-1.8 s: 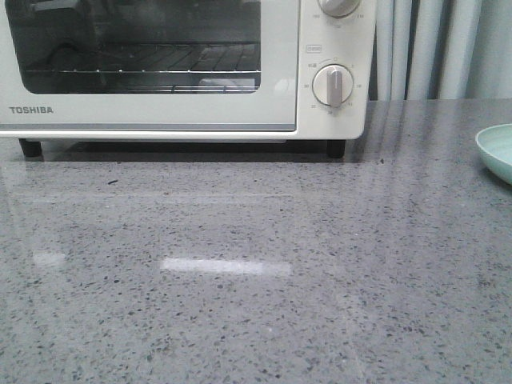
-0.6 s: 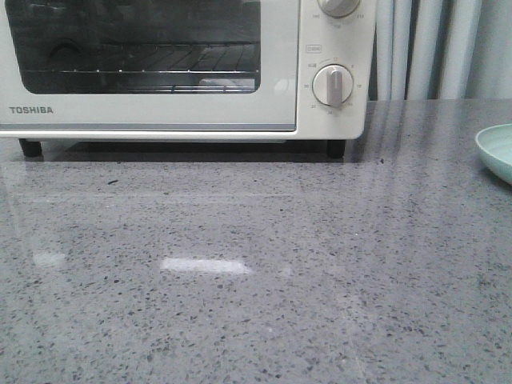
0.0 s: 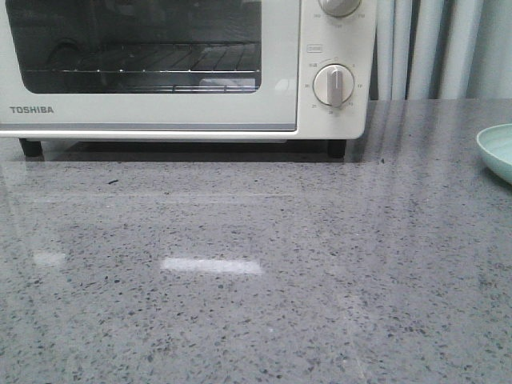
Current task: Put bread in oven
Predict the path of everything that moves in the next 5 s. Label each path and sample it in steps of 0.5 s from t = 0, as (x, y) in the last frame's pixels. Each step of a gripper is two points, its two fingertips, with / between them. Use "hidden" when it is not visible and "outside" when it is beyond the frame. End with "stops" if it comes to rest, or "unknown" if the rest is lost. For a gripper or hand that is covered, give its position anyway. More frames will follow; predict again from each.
oven door with glass window: (147, 62) (147, 62) (147, 62) (147, 62) (147, 63) (146, 85) (142, 172) (142, 176) stops

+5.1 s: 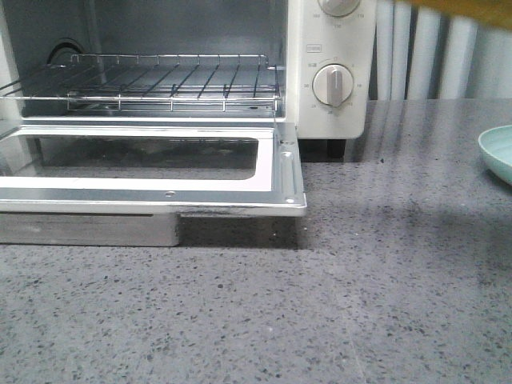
golden croissant bread: (478, 5) (226, 30) (140, 29) (163, 46) (172, 54) (172, 56) stops
black robot gripper: outside (254, 31)/(232, 24) (163, 36)/(154, 29) (176, 58)/(166, 47) outside outside outside outside outside outside outside

